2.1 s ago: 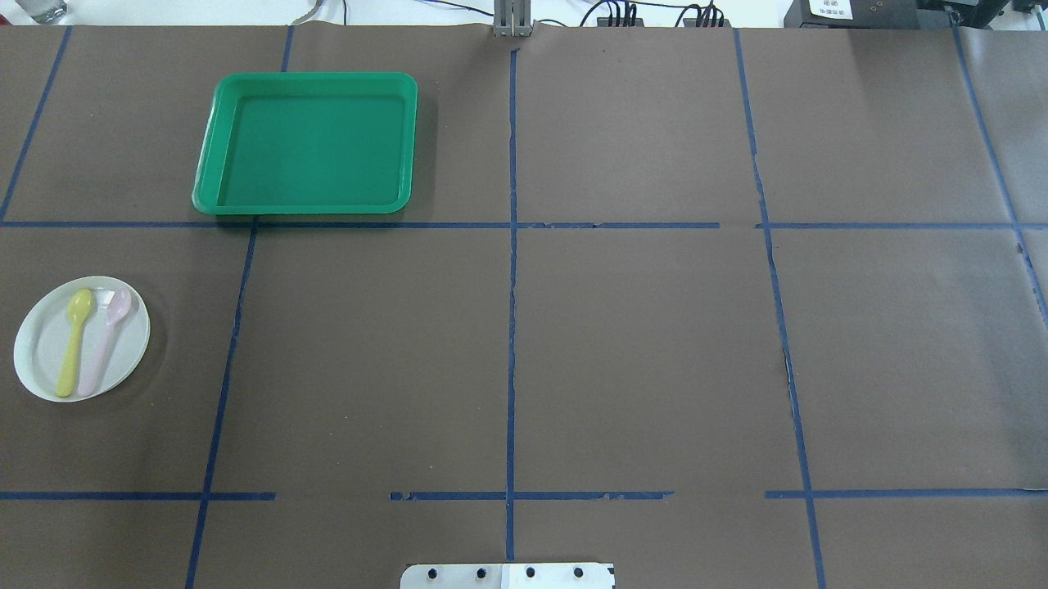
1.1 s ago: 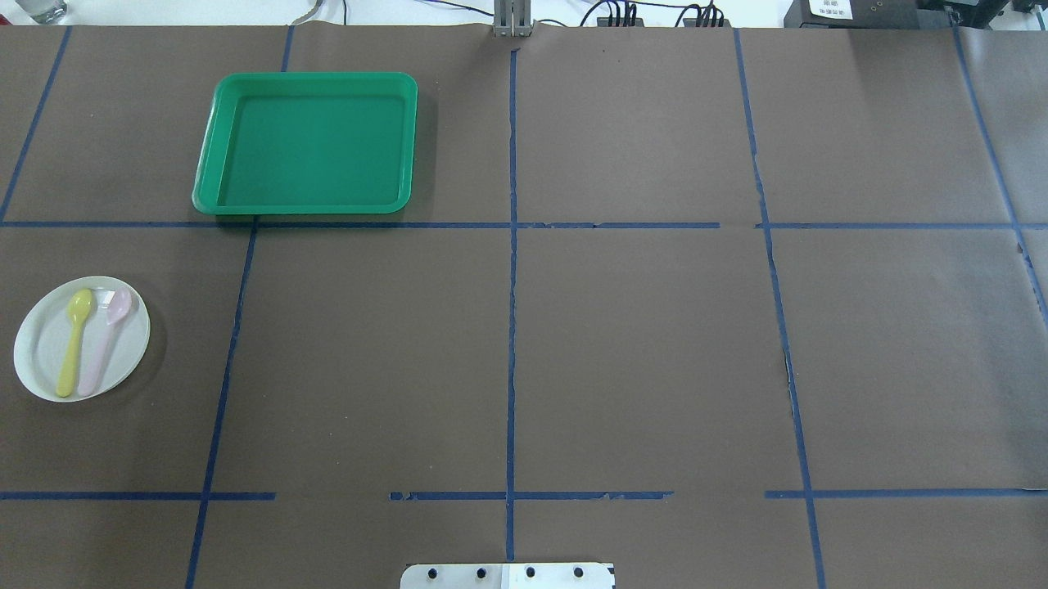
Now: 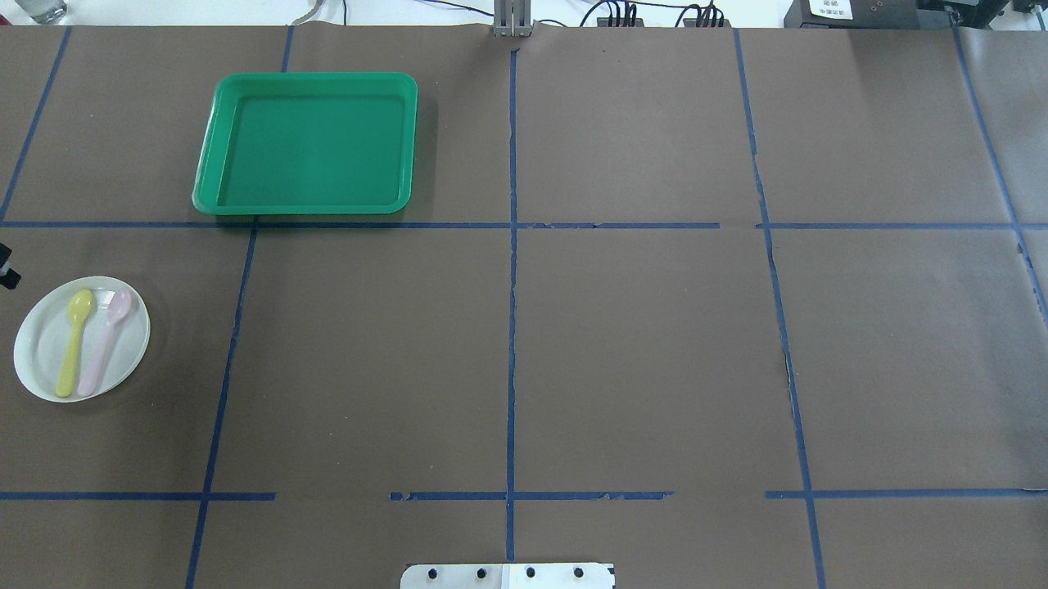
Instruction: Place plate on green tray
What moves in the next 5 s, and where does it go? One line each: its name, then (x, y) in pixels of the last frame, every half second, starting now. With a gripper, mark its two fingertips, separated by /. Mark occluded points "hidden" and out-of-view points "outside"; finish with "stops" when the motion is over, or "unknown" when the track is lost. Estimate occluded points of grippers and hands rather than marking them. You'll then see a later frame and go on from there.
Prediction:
white plate: (82, 339) (82, 339) (82, 339) (82, 339) (82, 339) (76, 336) (82, 335) (87, 309) (103, 250) (141, 174) (197, 124)
yellow spoon: (74, 339) (74, 339) (74, 339) (74, 339) (74, 339) (69, 336) (74, 336) (77, 312) (96, 254) (135, 181) (190, 130)
pink spoon: (105, 339) (105, 339) (105, 339) (105, 339) (105, 339) (100, 335) (106, 333) (113, 305) (130, 244) (166, 166) (218, 114)
black gripper: (18, 283)/(0, 299) (51, 317)/(19, 329) (29, 344)/(7, 355) (32, 342)/(15, 349) (39, 333)/(29, 337) (28, 333)/(22, 337) (30, 335)/(25, 339) (28, 312)/(23, 318) (42, 258)/(37, 265) (83, 192)/(78, 198) (143, 148)/(138, 153)

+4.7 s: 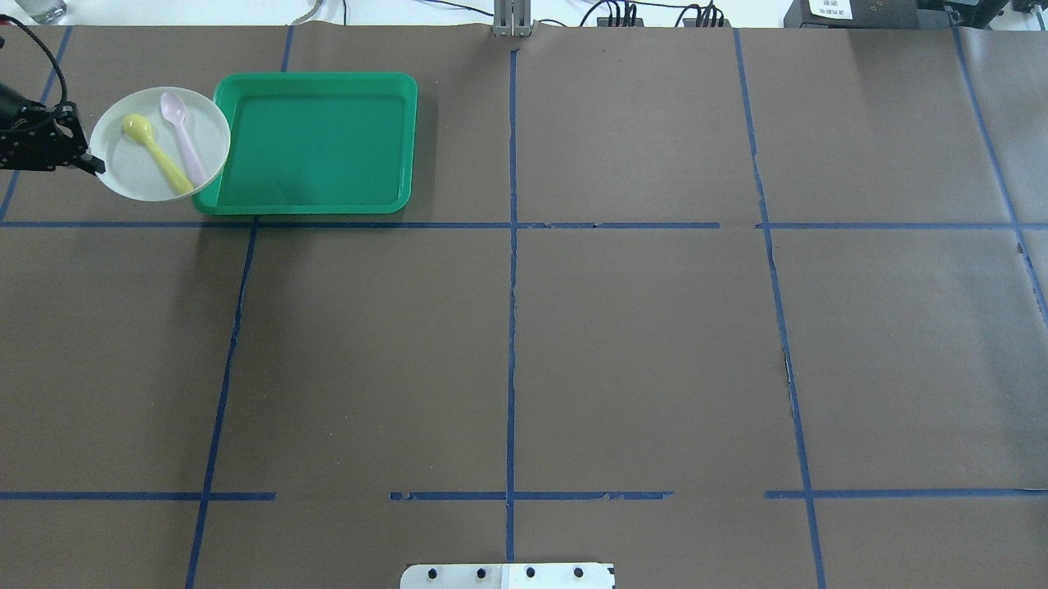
white plate: (160, 144) (221, 110) (276, 121) (314, 138) (319, 148) stops
yellow spoon: (154, 151) (215, 117) (271, 128) (307, 145) (318, 154) stops
pink spoon: (183, 134) (241, 100) (294, 111) (330, 128) (335, 138) stops
black gripper: (105, 165)/(100, 172) (168, 136)/(164, 141) (226, 145)/(221, 151) (264, 161)/(259, 166) (268, 161)/(253, 173) (234, 150)/(198, 171) (184, 145)/(128, 170) (100, 164)/(36, 177) outside outside outside

